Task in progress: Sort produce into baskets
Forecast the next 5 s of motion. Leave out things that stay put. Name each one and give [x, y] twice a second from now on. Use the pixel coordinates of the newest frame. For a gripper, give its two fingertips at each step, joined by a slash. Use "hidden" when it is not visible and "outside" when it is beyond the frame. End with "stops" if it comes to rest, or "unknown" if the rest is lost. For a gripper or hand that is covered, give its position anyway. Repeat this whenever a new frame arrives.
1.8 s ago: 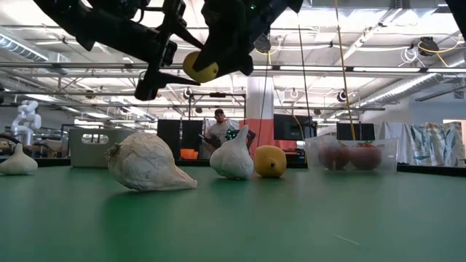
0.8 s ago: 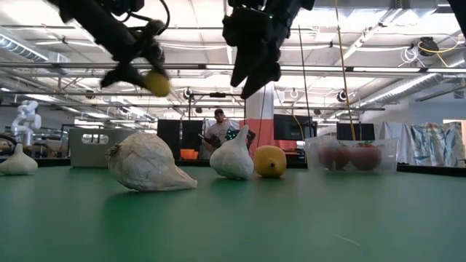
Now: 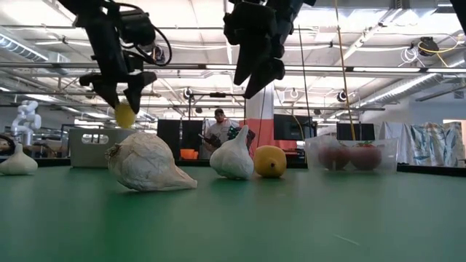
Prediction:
yellow lemon: hidden hidden hidden hidden hidden hidden hidden [374, 103] [224, 84] hidden hidden
robot's left gripper: [121, 112]/[137, 112] [122, 117]/[139, 117] [179, 95]/[191, 79] [209, 104]/[220, 84] [211, 104]/[222, 83] [211, 104]/[223, 83] [211, 105]/[223, 83] [171, 93]/[184, 75] [79, 99]/[98, 98] [65, 100]/[84, 101] [67, 101]/[86, 101]
robot's right gripper: [237, 84]/[246, 97] [244, 87]/[254, 101] [328, 91]/[331, 99] outside/[460, 78] outside outside outside [358, 103]/[351, 109] [179, 64]/[187, 75] [129, 77]/[138, 90] [123, 81]/[135, 98]

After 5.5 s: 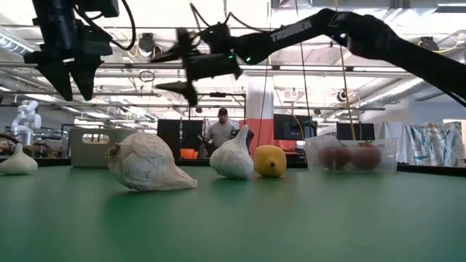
yellow lemon: [269, 162] [269, 162] [269, 162] [269, 162] [269, 162] [269, 162] [269, 162] [265, 155] [233, 116] [158, 70] [116, 105]
robot's left gripper: [71, 101]/[89, 100] [155, 84]/[164, 69] [238, 110]/[252, 95] [264, 126]/[288, 111] [249, 132]/[278, 120] [256, 156]/[288, 145] [258, 178]/[292, 169] [258, 175]/[288, 169] [231, 121]/[250, 118] [148, 69]/[158, 75] [112, 111]/[123, 114]
robot's right gripper: [148, 59]/[153, 83] [250, 50]/[259, 67] outside/[308, 7] outside/[351, 10] [364, 19]/[355, 34] [353, 25]/[338, 38] [356, 24]/[338, 38] [345, 28]/[332, 41] [319, 17]/[313, 34] [274, 19]/[281, 40] [243, 42]/[257, 64]

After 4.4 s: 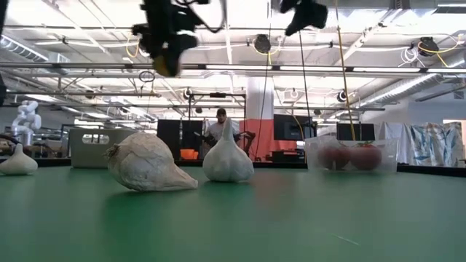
yellow lemon: [167, 63] [125, 98] hidden hidden hidden hidden hidden hidden hidden hidden hidden
white garlic bulb: [18, 163] [18, 163] [18, 163] [18, 163] [18, 163] [18, 163] [18, 163] [18, 163] [18, 163] [18, 163] [17, 143]
robot's left gripper: [162, 71]/[173, 76] [115, 101]/[126, 105] [118, 120]/[131, 123] [114, 121]/[133, 121] [105, 94]/[127, 86] [56, 98]/[74, 94] [13, 136]/[22, 140] outside/[7, 178] [18, 171]/[22, 178] [23, 174]/[21, 179] [24, 163]/[23, 164]
robot's right gripper: [282, 14]/[286, 35] [247, 41]/[261, 62] [245, 43]/[257, 65] [258, 49]/[267, 69] [249, 48]/[255, 67] [247, 47]/[251, 65] [248, 47]/[250, 65] [248, 50]/[251, 67] [235, 43]/[240, 61] stops

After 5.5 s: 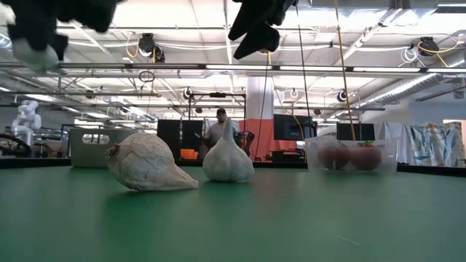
long-stemmed white garlic bulb: [228, 159] [228, 159] [228, 159] [228, 159] [228, 159] [228, 159] [228, 159] [228, 159] [197, 133] [31, 16] hidden
robot's left gripper: [39, 72]/[39, 53] outside outside outside [198, 90]/[189, 78] [238, 123]/[228, 119] [239, 126]/[230, 123] [236, 126]/[232, 125] [210, 103]/[210, 103] outside outside
robot's right gripper: [231, 40]/[235, 58] [231, 39]/[234, 57] [226, 36]/[231, 54] [242, 47]/[246, 65] [312, 70]/[310, 81] [333, 63]/[328, 68] [330, 64]/[324, 69] [329, 64]/[324, 69] [314, 63]/[311, 68] [263, 49]/[263, 57] [223, 23]/[228, 37]

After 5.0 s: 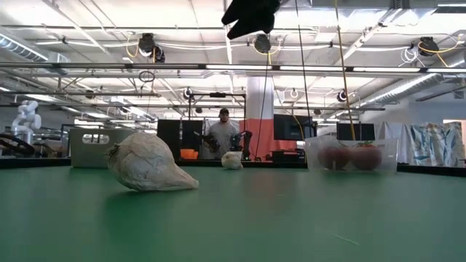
papery garlic bulb with roots: [147, 164] [147, 164] [147, 164] [147, 164] [147, 164] [146, 164] [140, 163] [139, 163] [144, 164] [141, 146] [109, 49]
robot's left gripper: outside outside outside [102, 44]/[73, 20] [181, 89]/[182, 52] [182, 149]/[178, 129] [171, 155]/[160, 147] [164, 157]/[147, 151] [160, 172]/[143, 174] [162, 184]/[148, 188] [129, 111]/[111, 94]
robot's right gripper: [223, 23]/[228, 37] [223, 25]/[228, 39] [224, 25]/[229, 39] [275, 58]/[277, 69] [328, 77]/[318, 85] [351, 102]/[334, 105] [333, 103]/[320, 106] [330, 104]/[317, 107] [329, 104]/[317, 107] stops

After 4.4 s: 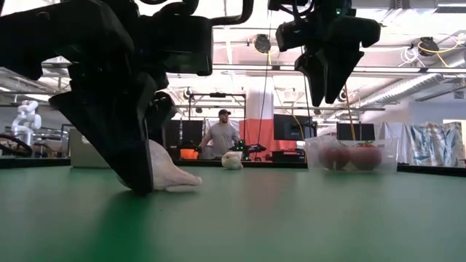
papery garlic bulb with roots: [147, 165] [116, 68] [97, 10] hidden hidden hidden hidden hidden hidden hidden hidden
robot's left gripper: [161, 189]/[147, 194] [143, 141]/[128, 131] outside outside outside outside [137, 74]/[130, 62] [207, 109]/[222, 103] [220, 139]/[235, 134] [227, 152]/[242, 148] [225, 160]/[241, 158]
robot's right gripper: [329, 104]/[317, 107] [327, 103]/[315, 107] [316, 101]/[305, 105] [301, 98]/[291, 102] [300, 98]/[290, 102] [300, 98]/[291, 102] [321, 105]/[316, 108] [381, 99]/[376, 100] [390, 92]/[389, 92] stops

